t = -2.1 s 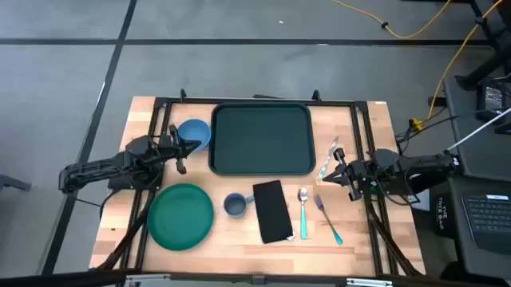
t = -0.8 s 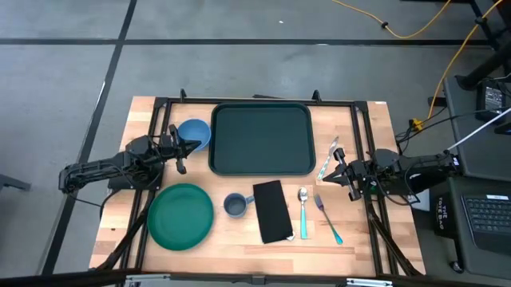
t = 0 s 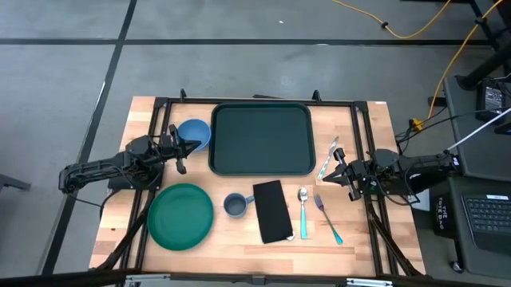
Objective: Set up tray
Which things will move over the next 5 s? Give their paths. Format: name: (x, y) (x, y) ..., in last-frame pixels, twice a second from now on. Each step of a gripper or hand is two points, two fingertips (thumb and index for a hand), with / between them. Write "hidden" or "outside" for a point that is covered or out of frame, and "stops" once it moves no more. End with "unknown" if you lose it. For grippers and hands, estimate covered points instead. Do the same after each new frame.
robot's left gripper: (201, 142)/(201, 142) (201, 142)/(201, 142) (201, 142)/(201, 142) (201, 142)/(201, 142) (201, 142)/(201, 142) (201, 142)/(201, 142) (201, 142)/(201, 142) (201, 145)/(201, 145) (207, 144)/(207, 144) (214, 144)/(214, 144) (219, 157)/(219, 157)
robot's right gripper: (324, 180)/(323, 180) (324, 180)/(323, 180) (324, 180)/(323, 180) (324, 180)/(323, 180) (324, 180)/(323, 180) (324, 180)/(323, 180) (321, 173)/(321, 172) (321, 163)/(321, 163) (323, 156)/(323, 156) (313, 157)/(313, 157) (305, 158)/(306, 158)

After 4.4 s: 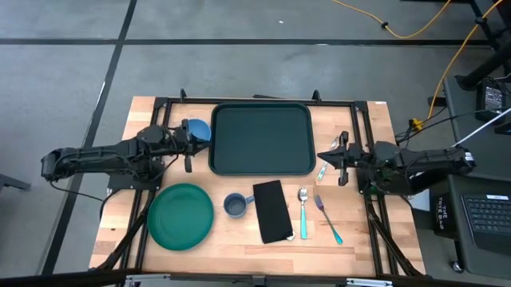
robot's left gripper: (213, 143)/(213, 143) (218, 157)/(218, 157) (226, 170)/(226, 170) (237, 190)/(237, 190) (243, 210)/(243, 210) (237, 217)/(237, 217) (238, 212)/(239, 215) (239, 214)/(242, 221) (239, 214)/(242, 222) (240, 211)/(242, 218) (237, 215)/(238, 219)
robot's right gripper: (317, 155)/(317, 155) (306, 158)/(306, 158) stops

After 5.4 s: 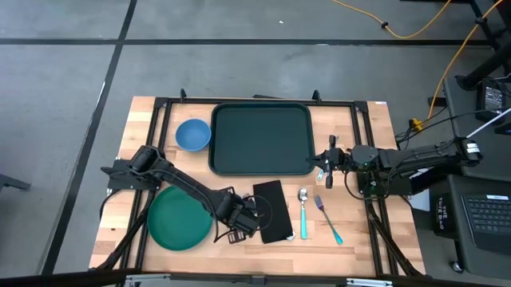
grey-blue mug: (236, 205) (236, 205) (237, 196) (237, 189) (237, 174) (232, 147) (233, 132) (234, 118) (231, 113) stops
robot's left gripper: (237, 216)/(237, 217) (234, 216)/(234, 217) (233, 207)/(233, 207) (233, 199)/(233, 199) (231, 183)/(231, 183) (227, 157)/(227, 157) (229, 139)/(229, 139) (229, 125)/(229, 125) (226, 118)/(226, 118) (227, 119)/(227, 120) (230, 115)/(230, 115)
robot's right gripper: (306, 160)/(306, 159) (306, 160)/(306, 159) (306, 160)/(306, 160) (306, 160)/(306, 160) (306, 161)/(306, 160) (306, 160)/(306, 160) (304, 157)/(304, 157) (304, 149)/(304, 148) (304, 148)/(305, 148) (306, 143)/(306, 143) (306, 143)/(306, 143)

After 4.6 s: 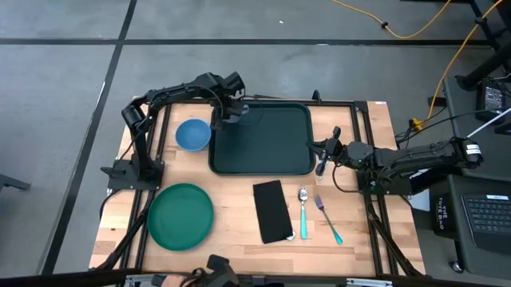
hand on the left: (180, 285)/(194, 278) (182, 283)/(196, 274) (183, 281)/(197, 270) (183, 281)/(197, 270) (183, 281)/(197, 270) (183, 281)/(197, 268) (181, 284)/(197, 272) (180, 285)/(196, 275) outside outside outside
robot's left gripper: (229, 118)/(229, 118) (230, 115)/(230, 115) (230, 116)/(230, 116) (231, 118)/(231, 118) (230, 116)/(230, 116) (231, 115)/(230, 118) (232, 112)/(230, 116) (232, 108)/(231, 113) (231, 113)/(231, 116) (229, 124)/(229, 124) (224, 142)/(224, 142)

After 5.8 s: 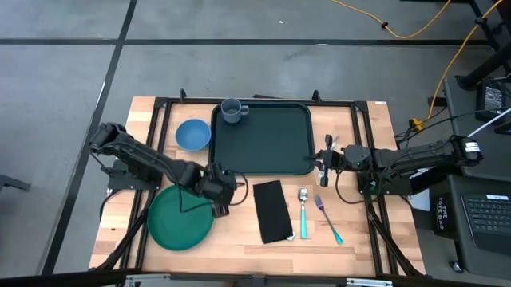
green plate: (180, 217) (180, 217) (180, 217) (180, 217) (180, 217) (180, 217) (180, 217) (183, 210) (193, 203) (210, 199) (216, 189)
robot's left gripper: (230, 191)/(230, 191) (222, 213)/(222, 213) (213, 227)/(213, 227) (213, 226)/(214, 228) (214, 221)/(219, 225) (212, 223)/(217, 228) (212, 223)/(216, 227) (211, 223)/(213, 225) (215, 228)/(215, 228) (227, 230)/(227, 230) (222, 219)/(222, 219)

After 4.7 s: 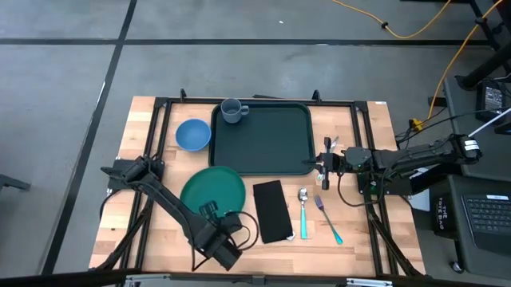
green plate: (212, 197) (219, 184) (230, 174) (236, 166) (238, 158) (239, 149) (239, 146) stops
robot's left gripper: (224, 227)/(224, 227) (223, 217)/(223, 217) (228, 207)/(228, 207) (232, 197)/(232, 198) (235, 191)/(235, 191) (240, 178)/(240, 178) (237, 166)/(237, 166) (238, 169)/(238, 169) stops

